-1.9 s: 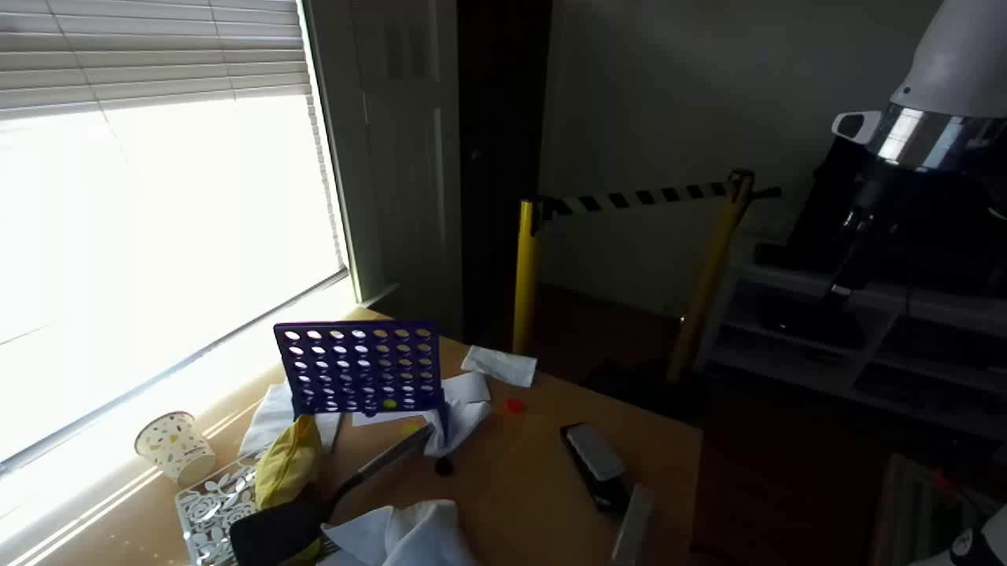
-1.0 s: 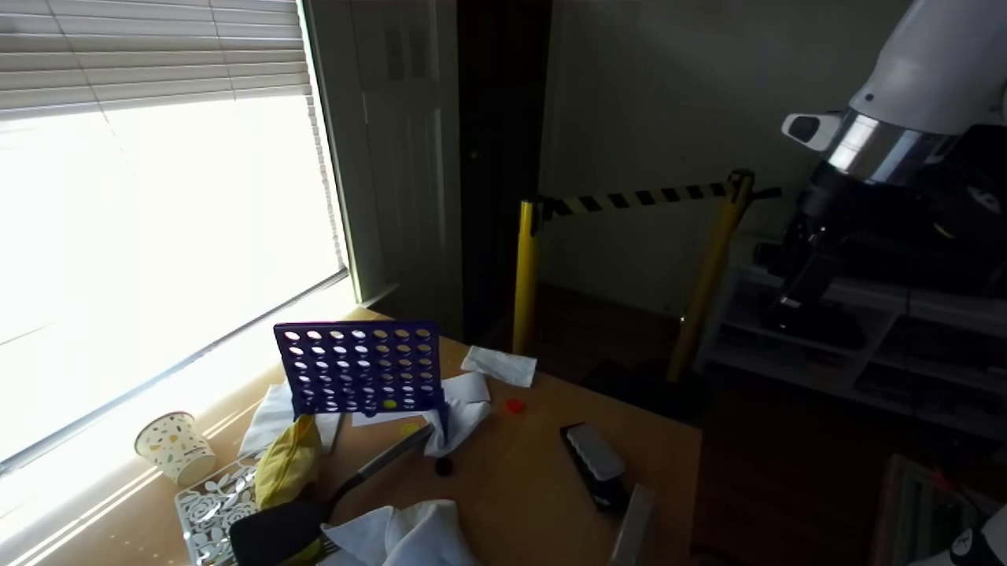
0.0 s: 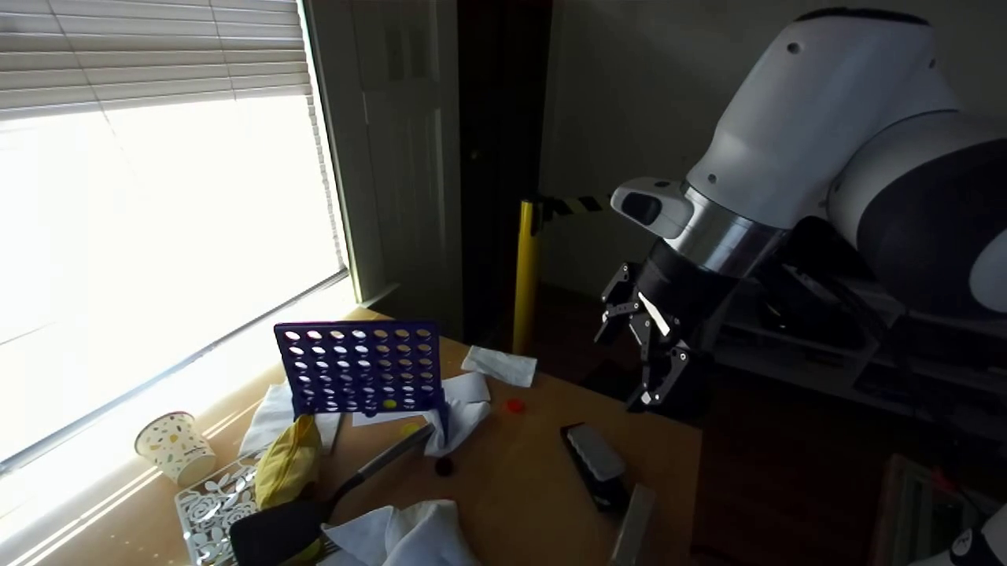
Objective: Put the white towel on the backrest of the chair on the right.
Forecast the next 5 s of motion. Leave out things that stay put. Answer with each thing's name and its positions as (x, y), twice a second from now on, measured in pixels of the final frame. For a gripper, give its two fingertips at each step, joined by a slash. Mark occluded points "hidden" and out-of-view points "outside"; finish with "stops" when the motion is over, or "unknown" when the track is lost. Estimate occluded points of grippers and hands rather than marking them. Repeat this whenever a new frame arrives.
white towel: (428, 544) (428, 544) (428, 544) (428, 544) (428, 544) (428, 544) (428, 544) (423, 545) (401, 542) (418, 528) (452, 526)
white paper napkin: (368, 542) (368, 542) (368, 542) (368, 542) (368, 542) (368, 542) (368, 542) (370, 541) (367, 536) (424, 550) hidden
gripper: (602, 342)/(629, 403) (595, 363)/(622, 422) (503, 434)/(524, 493) (418, 484)/(434, 544) (412, 486)/(428, 546) (419, 484)/(440, 541) (424, 509)/(439, 545) (428, 526)/(431, 531) (409, 512)/(410, 516) (404, 491)/(405, 494) (434, 458)/(436, 461)

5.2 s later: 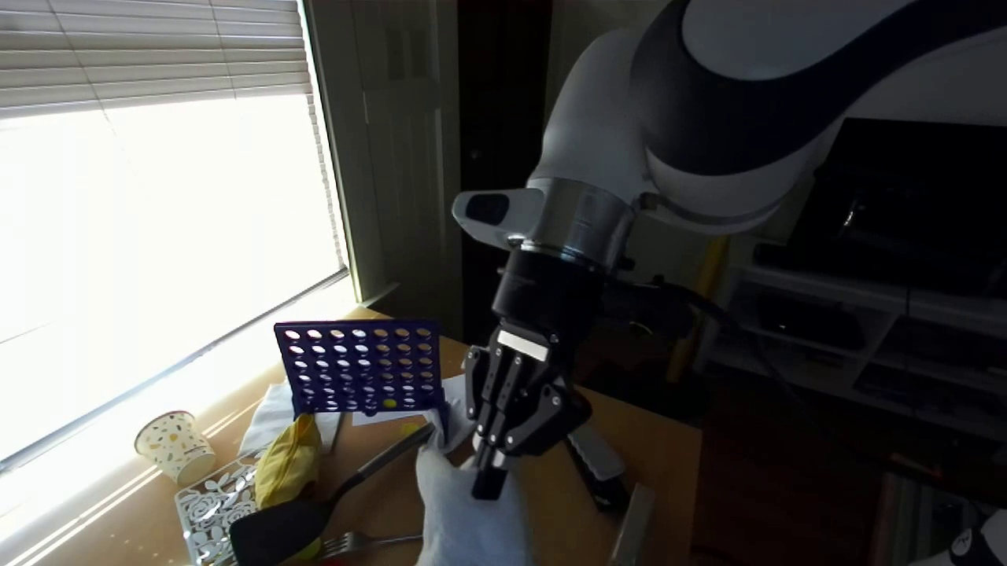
gripper: (479, 486)/(482, 489) outside outside outside outside outside outside outside outside outside outside

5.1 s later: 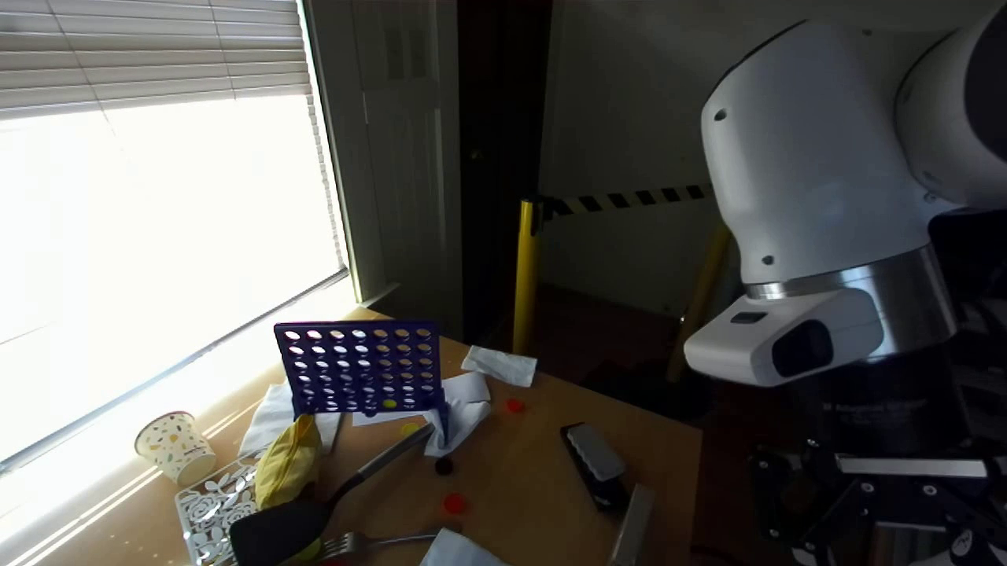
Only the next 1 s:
gripper: outside (816, 457)/(996, 511) (796, 298)/(914, 332)

